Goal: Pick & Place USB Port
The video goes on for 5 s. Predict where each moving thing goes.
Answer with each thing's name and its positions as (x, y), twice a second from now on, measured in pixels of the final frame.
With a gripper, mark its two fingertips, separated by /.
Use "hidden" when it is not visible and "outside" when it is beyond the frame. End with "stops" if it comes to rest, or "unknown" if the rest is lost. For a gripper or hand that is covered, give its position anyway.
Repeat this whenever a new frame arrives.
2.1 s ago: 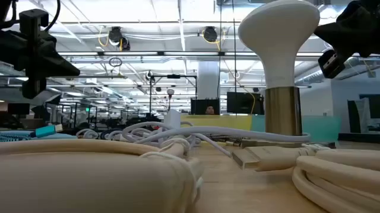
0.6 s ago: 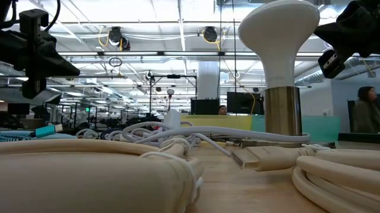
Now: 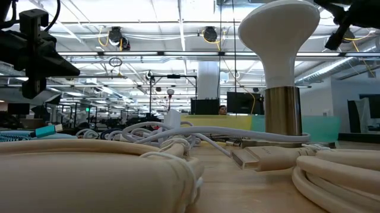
small white cable bundle: (87, 134) (87, 134) (87, 134) (87, 134) (87, 134) (87, 134) (87, 134) (89, 133) (158, 38) hidden hidden
robot's left gripper: (80, 74)/(80, 73) (87, 61)/(87, 61) (80, 30)/(80, 30) outside (99, 41)/(110, 37) (96, 99)/(106, 100) (87, 126)/(99, 128) (96, 143)/(99, 143) (180, 22)/(180, 19) outside outside
robot's right gripper: (314, 0)/(314, 0) (314, 18)/(314, 18) (320, 17)/(320, 17) outside outside outside outside outside outside/(239, 0) outside outside

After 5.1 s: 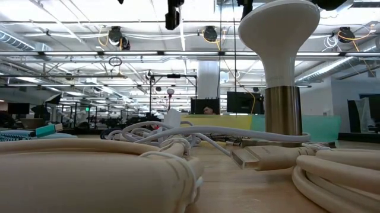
robot's right gripper: outside outside outside outside outside outside (275, 55)/(276, 55) (298, 82)/(298, 81) (306, 92)/(307, 91) (280, 100)/(280, 100) (288, 110)/(288, 110)

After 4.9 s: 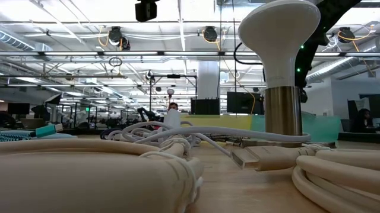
coiled white cable: hidden hidden hidden hidden hidden hidden hidden hidden (336, 80) (263, 20) (236, 25)
robot's left gripper: outside outside outside (142, 25)/(142, 7) (144, 23)/(143, 6) (143, 21)/(142, 2) (141, 16)/outside (157, 2)/outside (169, 18)/(173, 3) (193, 26)/(197, 13) outside
robot's right gripper: (286, 108)/(286, 107) (289, 107)/(290, 100) (257, 40)/(265, 41) (266, 15)/(265, 31) outside outside outside outside (367, 75)/(368, 75) (264, 29)/(265, 29) (238, 31)/(238, 31)

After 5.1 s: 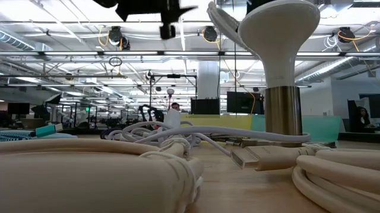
coiled white cable: (233, 30) (223, 41) (217, 42) (211, 46) (210, 73) (223, 96) (208, 106) (184, 105) hidden hidden hidden
robot's left gripper: (196, 7)/outside (195, 31)/(198, 8) (200, 29)/(203, 6) (203, 26)/(204, 22) (209, 56)/(209, 53) (214, 88)/(215, 85) (207, 98)/(212, 89) (180, 85)/(186, 77) (189, 86)/(189, 86) (157, 98)/(157, 98) (163, 109)/(163, 109)
robot's right gripper: (236, 35)/(237, 35) (229, 44)/(229, 44) (223, 46)/(223, 47) (215, 34)/(217, 35) outside outside outside outside stops

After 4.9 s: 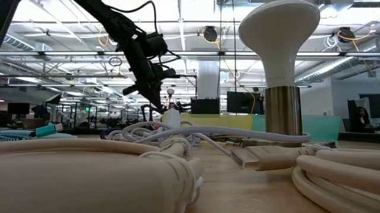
coiled beige HDMI cable: (332, 176) (332, 176) (332, 176) (332, 176) (332, 176) (332, 176) (332, 176) (332, 176) (332, 176) (323, 177) (285, 180)
coiled beige HDMI cable: (100, 176) (100, 176) (100, 176) (100, 176) (100, 176) (100, 176) (100, 176) (100, 176) (100, 176) (98, 176) (90, 176)
robot's left gripper: (161, 107)/(161, 107) (168, 108)/(168, 108) (173, 115)/(173, 115) (160, 69)/(160, 69) (76, 60)/(69, 51) (47, 73)/(33, 53) (73, 66)/(72, 45) (114, 42)/(124, 15) (110, 38)/(120, 9) (90, 32)/outside (78, 28)/outside
robot's right gripper: outside outside outside outside outside outside/(279, 0) outside outside outside outside outside

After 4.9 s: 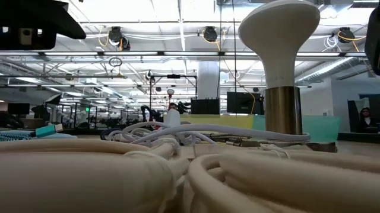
coiled beige HDMI cable: (285, 180) (283, 180) (283, 180) (284, 180) (285, 180) (335, 176) (336, 172) stops
robot's left gripper: (78, 29)/outside outside outside (172, 33)/(172, 33) (158, 138)/(158, 138) (315, 149)/(315, 149) outside outside outside outside outside

